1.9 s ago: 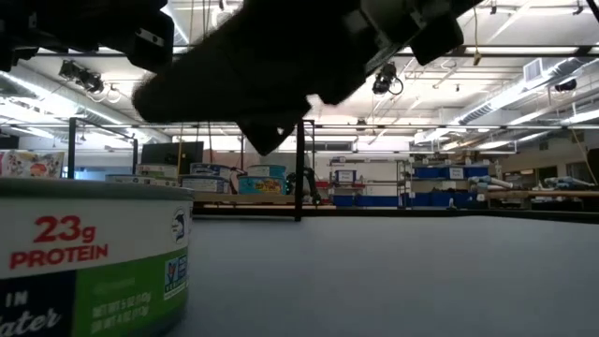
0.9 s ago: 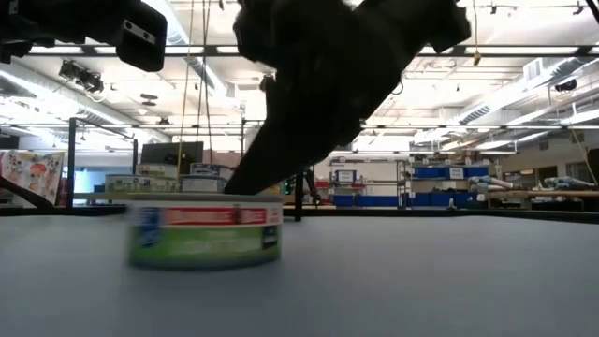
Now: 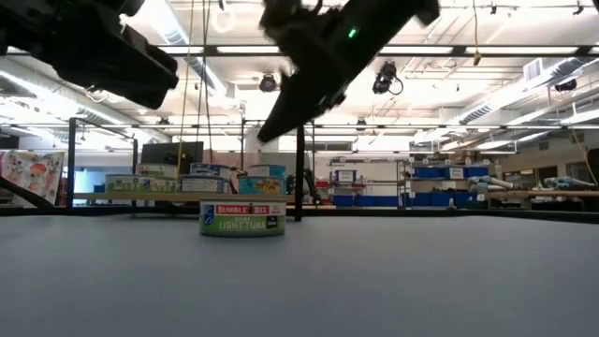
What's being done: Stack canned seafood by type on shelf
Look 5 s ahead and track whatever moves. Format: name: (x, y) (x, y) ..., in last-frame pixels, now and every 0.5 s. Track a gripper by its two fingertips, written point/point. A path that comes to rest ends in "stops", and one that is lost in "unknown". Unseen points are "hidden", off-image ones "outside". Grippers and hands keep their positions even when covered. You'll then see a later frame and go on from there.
green Bumble Bee tuna can: (242, 218) (242, 218) (242, 218) (242, 218) (249, 217) (243, 216) (250, 204) (255, 196) (259, 205) (263, 213) (266, 216)
robot's left gripper: (171, 80)/(170, 80) (192, 90)/(192, 90) (195, 117)/(194, 116) (235, 172)/(221, 175) (235, 206)/(224, 213) (231, 209)/(230, 209) (251, 170)/(250, 170) (265, 125)/(265, 125) (229, 131)/(214, 130) (223, 203)/(194, 214) (223, 206)/(221, 207)
robot's right gripper: (261, 143)/(261, 143) (299, 101)/(299, 101) (325, 99)/(325, 99) (325, 120)/(325, 120) (324, 118)/(324, 118) stops

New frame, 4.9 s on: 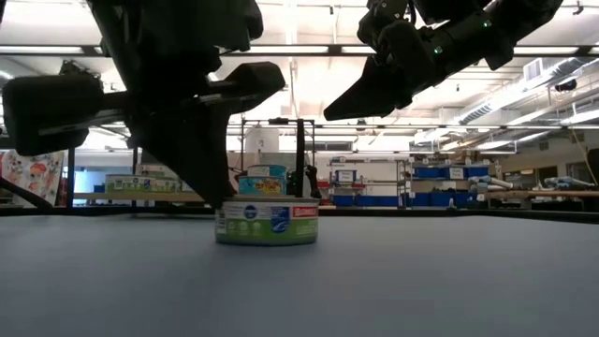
green Bumble Bee tuna can: (267, 220) (263, 198) (274, 212) (278, 219) stops
robot's left gripper: (224, 206)/(220, 208) (246, 155)/(246, 155) (267, 129)/(267, 129) (237, 155)/(237, 155) (240, 184)/(225, 189) (248, 189)/(229, 198) (249, 206)/(238, 212) (248, 184)/(248, 184) (268, 144)/(268, 144) (274, 149)/(274, 149) (273, 180)/(273, 180)
robot's right gripper: (325, 114)/(325, 117) (325, 114)/(325, 117) (330, 119)/(330, 122) (332, 116)/(331, 119) (332, 116)/(331, 119) (332, 116)/(331, 119) (330, 113)/(330, 117) (330, 113)/(329, 116) (339, 104)/(337, 107) (330, 156)/(331, 134) (320, 191)/(319, 178)

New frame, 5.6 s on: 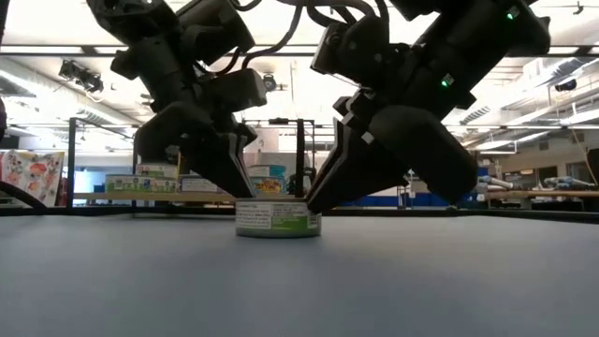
green Bumble Bee tuna can: (278, 218) (282, 218) (288, 216) (289, 207) (287, 196) (289, 199) (294, 212) (297, 217) (297, 217) (300, 212) (297, 207)
robot's left gripper: (253, 202)/(253, 202) (250, 202)/(250, 202) (248, 191)/(247, 191) (242, 159)/(225, 167) (267, 166)/(246, 190) (277, 177)/(265, 202) (271, 190)/(255, 212) (271, 190)/(255, 213) (272, 190)/(256, 212) (267, 190)/(251, 213) (271, 174)/(257, 200)
robot's right gripper: (312, 208)/(310, 201) (311, 216)/(304, 201) (294, 204)/(294, 203) (282, 182)/(282, 182) (271, 147)/(271, 147) (269, 144)/(269, 144) (326, 184)/(320, 177) (328, 199)/(319, 189) (331, 208)/(324, 202) (311, 194)/(311, 193) (297, 180)/(297, 180)

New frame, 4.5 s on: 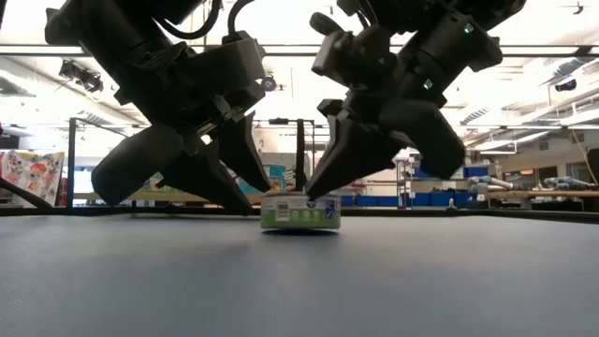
green Bumble Bee tuna can: (300, 212) (297, 207) (295, 217) (292, 217) (294, 217) (297, 217) (299, 217) (298, 217) (295, 216) (286, 216) (286, 216)
robot's left gripper: (267, 190)/(251, 213) (271, 174)/(257, 200) (270, 182)/(255, 209) (269, 185)/(254, 211) (270, 185)/(254, 211) (253, 197)/(238, 222) (250, 199)/(234, 223) (232, 184)/(215, 195) (247, 167)/(234, 181) (248, 172)/(226, 197) (245, 177)/(221, 203)
robot's right gripper: (311, 194)/(311, 193) (297, 180)/(297, 180) (299, 180)/(298, 179) (327, 210)/(319, 200) (312, 197)/(311, 197) (307, 182)/(307, 181) (328, 153)/(324, 150) (324, 214)/(316, 201) (302, 202)/(301, 202) (280, 179)/(280, 178) (326, 213)/(315, 200)

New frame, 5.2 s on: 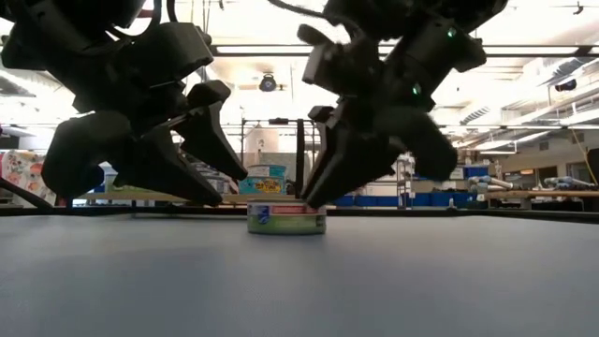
green Bumble Bee tuna can: (286, 216) (289, 218) (290, 217) (289, 216) (283, 217) (276, 217) (271, 217) (268, 216) (264, 217) stops
robot's left gripper: (244, 178)/(221, 203) (240, 182)/(216, 208) (241, 181)/(217, 207) (244, 178)/(221, 203) (245, 173)/(226, 199) (248, 171)/(230, 195) (255, 196)/(255, 197) (245, 216)/(245, 216) (249, 203)/(249, 203) (242, 175)/(233, 180) (232, 186)/(219, 195)
robot's right gripper: (315, 208)/(309, 201) (328, 188)/(317, 181) (325, 217)/(316, 209) (304, 204)/(303, 204) (269, 170)/(269, 170) (293, 181)/(293, 180) (331, 210)/(330, 209) (299, 194)/(298, 191) (304, 189)/(295, 171) stops

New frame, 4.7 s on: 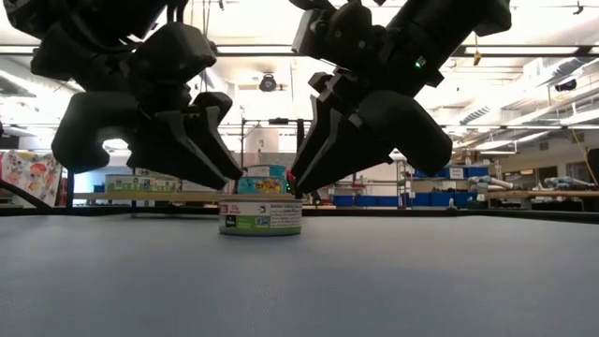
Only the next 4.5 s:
green Bumble Bee tuna can: (261, 217) (261, 217) (261, 217) (261, 217) (269, 216) (265, 210) (271, 202) (271, 200) (268, 212) (275, 214)
robot's left gripper: (240, 177)/(225, 187) (231, 187)/(220, 195) (228, 190)/(215, 200) (225, 193)/(213, 203) (241, 206)/(228, 217) (247, 199)/(246, 199) (269, 174)/(269, 175) (272, 173)/(272, 173) (277, 167)/(277, 167) (265, 183)/(262, 185)
robot's right gripper: (303, 189)/(296, 174) (302, 188)/(295, 174) (302, 188)/(295, 174) (298, 185)/(291, 171) (295, 184)/(289, 170) (304, 184)/(297, 168) (307, 182)/(299, 152) (286, 207)/(290, 163) (278, 202)/(280, 182) (284, 187)/(284, 182)

